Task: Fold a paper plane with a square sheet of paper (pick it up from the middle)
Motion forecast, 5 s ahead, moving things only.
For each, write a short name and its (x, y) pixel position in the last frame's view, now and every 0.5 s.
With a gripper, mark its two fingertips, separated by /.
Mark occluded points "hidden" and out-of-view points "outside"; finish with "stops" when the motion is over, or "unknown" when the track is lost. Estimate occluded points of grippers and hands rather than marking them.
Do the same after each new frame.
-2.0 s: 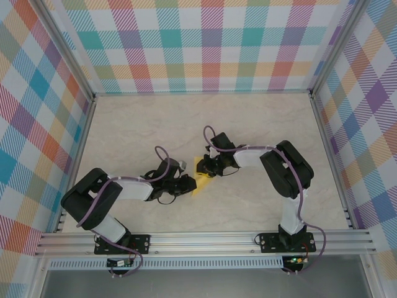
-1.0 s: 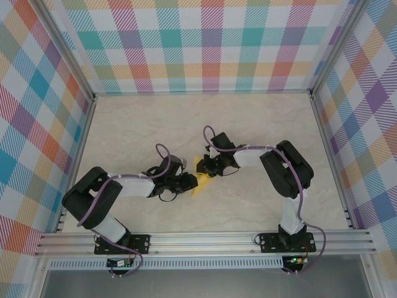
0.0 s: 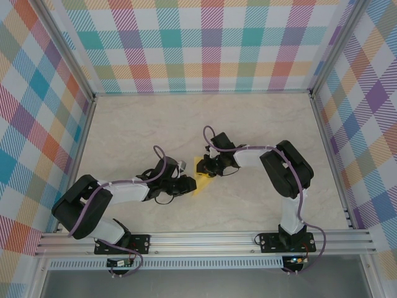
robot's left gripper: (193, 188)/(196, 187) (195, 191)/(195, 191) (196, 193)/(196, 193) (186, 194)/(190, 192) (196, 183)/(199, 181) (200, 186)/(202, 184) (198, 192)/(200, 191) (193, 202)/(195, 201) (196, 186)/(199, 184) (200, 186)/(203, 185) (194, 192)/(196, 191)

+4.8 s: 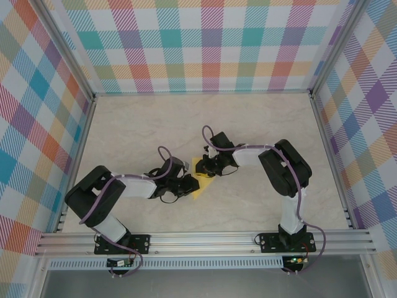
robot's left gripper: (197, 189)/(199, 188) (189, 195)/(192, 194) (200, 188)/(203, 187) (195, 194)/(198, 193) (187, 189)/(190, 188) (193, 182)/(196, 180) (197, 187)/(199, 186) (197, 188)/(198, 188) stops
robot's right gripper: (196, 174)/(198, 175) (196, 174)/(198, 175) (196, 174)/(198, 175) (196, 174)/(198, 175) (195, 173)/(198, 175) (195, 173)/(197, 174) (195, 173)/(198, 175) (198, 171)/(199, 171) (199, 175)/(200, 176) (207, 167)/(207, 168) (213, 156)/(214, 157)

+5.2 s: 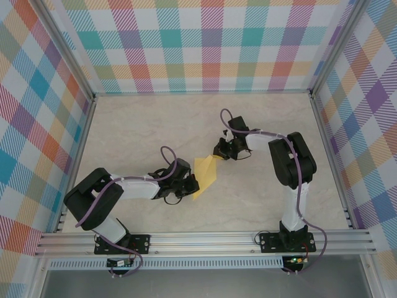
robot's left gripper: (197, 189)/(197, 189) (197, 189)/(197, 189) (198, 188)/(198, 188) (197, 189)/(197, 189) (197, 189)/(197, 189) (197, 189)/(197, 189) (192, 190)/(194, 189) (201, 186)/(203, 184) (193, 197)/(195, 195) (192, 194)/(195, 192) (195, 197)/(198, 195)
robot's right gripper: (214, 155)/(215, 155) (205, 158)/(206, 158) (200, 175)/(201, 175) (209, 160)/(210, 160) (212, 153)/(214, 154) (200, 165)/(201, 165) (202, 169)/(203, 170) stops

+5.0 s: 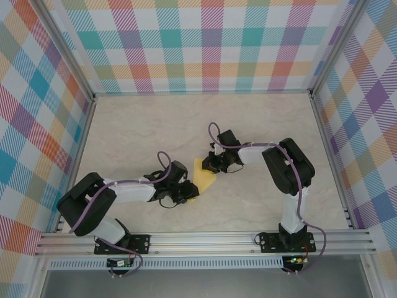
yellow folded paper: (204, 175) (205, 176) (205, 176) (206, 176) (206, 176) (206, 176) (205, 176) (204, 176) (205, 173) (220, 170) (231, 170)
robot's left gripper: (195, 197)/(198, 195) (184, 196)/(188, 194) (189, 176)/(195, 173) (192, 176)/(199, 174) (192, 179)/(199, 178) (192, 179)/(198, 178) (192, 179)/(197, 178) (192, 179)/(197, 178) (191, 180)/(197, 178) (170, 175)/(179, 172) (147, 181)/(157, 175)
robot's right gripper: (203, 169)/(203, 170) (202, 170)/(203, 170) (211, 166)/(216, 168) (214, 178)/(220, 181) (214, 178)/(219, 181) (210, 177)/(214, 180) (205, 170)/(211, 175) (204, 172)/(207, 174) (203, 170)/(203, 170) (217, 155)/(218, 155) (226, 160)/(227, 159)

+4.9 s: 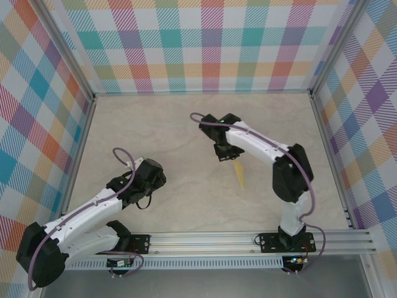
yellow folded paper: (238, 168) (207, 179) (205, 179) (205, 179) (206, 178) stops
robot's left gripper: (149, 182)/(159, 176) (143, 183)/(153, 176) (145, 184)/(157, 176) (163, 184)/(175, 178) (166, 184)/(179, 178) (167, 182)/(181, 176) (167, 181)/(180, 174) (167, 182)/(181, 175) (174, 183)/(187, 176) (177, 183)/(191, 175) (180, 183)/(193, 175)
robot's right gripper: (232, 155)/(233, 155) (199, 176)/(206, 172) (194, 164)/(206, 163) (202, 170)/(204, 170) (207, 171)/(209, 172) (213, 165)/(217, 167) (207, 174)/(216, 175) (204, 183)/(213, 184) (212, 181)/(217, 183) (210, 182)/(214, 183) (212, 184)/(215, 186)

